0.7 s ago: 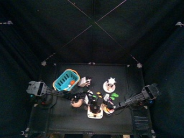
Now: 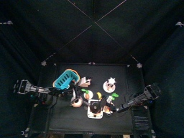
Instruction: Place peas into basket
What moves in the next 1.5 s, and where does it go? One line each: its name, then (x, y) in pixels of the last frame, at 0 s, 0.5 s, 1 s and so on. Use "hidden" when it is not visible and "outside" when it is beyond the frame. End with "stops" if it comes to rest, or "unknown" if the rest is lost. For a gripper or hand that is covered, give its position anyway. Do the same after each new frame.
green toy pea pod: (85, 91) (73, 82) (70, 80) (68, 83)
robot's left gripper: (83, 90) (71, 82) (67, 80) (67, 81)

